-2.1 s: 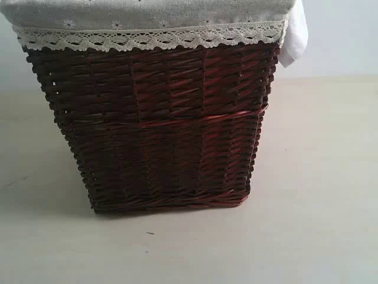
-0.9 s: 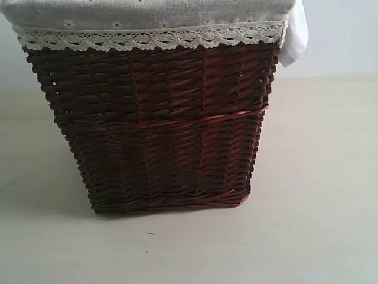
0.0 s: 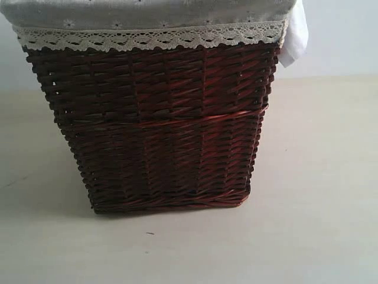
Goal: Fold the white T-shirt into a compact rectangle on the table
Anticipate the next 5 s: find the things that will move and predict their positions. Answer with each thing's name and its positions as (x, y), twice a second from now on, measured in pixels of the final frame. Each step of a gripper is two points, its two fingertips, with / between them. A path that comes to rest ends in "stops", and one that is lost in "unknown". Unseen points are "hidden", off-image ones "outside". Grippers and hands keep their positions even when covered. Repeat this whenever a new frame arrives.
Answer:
white T-shirt with red lettering: (292, 33) (287, 35) hidden hidden hidden hidden hidden (337, 26) (333, 90) (327, 100) (328, 139)
robot's right gripper: outside (272, 1)/outside (274, 13)/outside outside outside outside outside outside outside outside outside

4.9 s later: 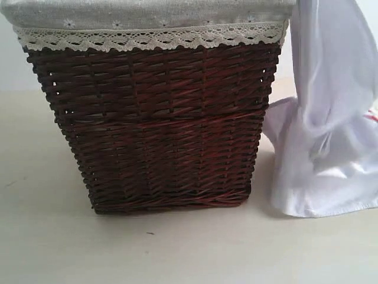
white T-shirt with red lettering: (331, 127) (319, 187) stops
dark wicker basket with lace-trimmed liner: (158, 96) (155, 99) (154, 101) (154, 101) (154, 101) (154, 101) (149, 86) (144, 71) (143, 60) (150, 56) (151, 54)
robot's right gripper: outside outside (352, 24)/outside outside outside (206, 118)/(206, 118) (167, 134)/(168, 134) (156, 99)/(156, 99) (140, 84)/(140, 83) (177, 83)/(178, 83) (154, 81)/(154, 80)

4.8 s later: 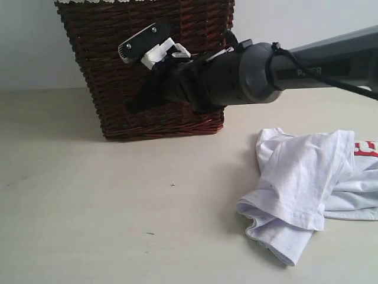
white T-shirt with red lettering: (319, 187) (319, 187) (319, 187) (319, 187) (319, 187) (319, 187) (319, 187) (319, 187) (319, 186) (308, 180) (276, 174)
robot's left gripper: outside outside outside outside outside (64, 170)/(64, 170) (219, 206)/(227, 214) (260, 185)/(284, 212) (243, 184)/(261, 214) (244, 187)/(246, 191) (179, 148)/(182, 152)
robot's right gripper: (156, 81)/(156, 81) (160, 66)/(160, 66) (215, 46)/(215, 46) outside outside outside outside outside outside outside (327, 9)/outside

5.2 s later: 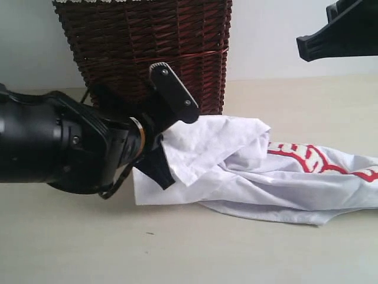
white T-shirt with red lettering: (260, 172) (236, 182) (232, 183) (221, 184) (199, 175) (197, 186) (173, 206) (142, 228) (136, 232) stops
robot's left gripper: (148, 132)/(151, 136) (102, 136)/(129, 162) (184, 155)/(209, 175) (168, 172)/(170, 174) (142, 125)/(144, 127) (152, 126)/(154, 129) (79, 49)/(81, 53) (29, 71)/(60, 101) (60, 138)/(85, 166) (83, 165)/(84, 165) (93, 166)/(93, 166)
robot's right gripper: (327, 16)/(359, 2) (327, 28)/(359, 15) (323, 28)/(354, 15) (310, 43)/(339, 30) (302, 57)/(329, 44) (302, 57)/(329, 44) (302, 57)/(329, 44) (283, 83)/(308, 70) (221, 168)/(238, 153) (246, 111)/(246, 110) (274, 71)/(275, 71)

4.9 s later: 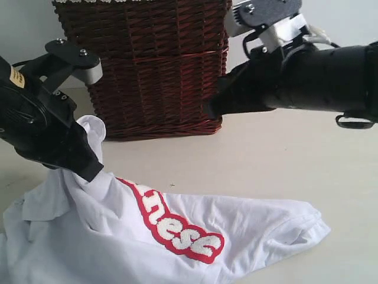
white T-shirt with red lettering: (136, 232) (136, 232) (136, 232) (136, 232) (142, 229) (172, 214) (199, 197) (211, 191) (213, 192) (215, 194) (229, 193)
robot's left gripper: (92, 166)/(93, 166) (96, 160)/(96, 161) (100, 168)/(100, 168) (104, 179)/(105, 179) (105, 179)/(105, 180) (103, 196)/(103, 196) (101, 192)/(115, 212) (127, 200)/(141, 225) (151, 254)/(155, 267) (115, 279)/(115, 279) (83, 283)/(83, 283)
robot's right gripper: (220, 86)/(220, 85) (360, 42)/(360, 42) (236, 126)/(236, 125) (273, 214)/(292, 197) (259, 213)/(259, 212) (295, 144)/(295, 144) (316, 74)/(316, 73) (327, 87)/(327, 87) (329, 91)/(329, 90) (342, 83)/(342, 82) (369, 74)/(369, 73)

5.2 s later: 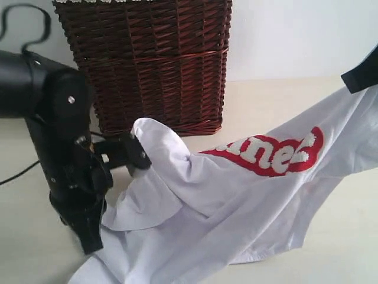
white T-shirt with red lettering: (236, 192) (230, 195) (235, 200) (254, 148) (238, 135) (200, 170) (180, 251) (180, 251) (180, 251) (192, 249) (216, 246)
robot's left gripper: (93, 238)/(93, 238) (187, 259)/outside outside (159, 144)/(160, 148) outside (60, 85)/(61, 90) (34, 245)/(33, 250) (33, 225)/(24, 275) (48, 121)/(54, 174) (59, 113)/(59, 114) (85, 175)/(86, 176)
robot's right gripper: outside (376, 65)/(377, 65) (374, 66)/(375, 66) outside outside (375, 21)/(375, 20) outside outside (300, 226)/(314, 203) (291, 236)/(291, 235) (328, 187)/(329, 186)

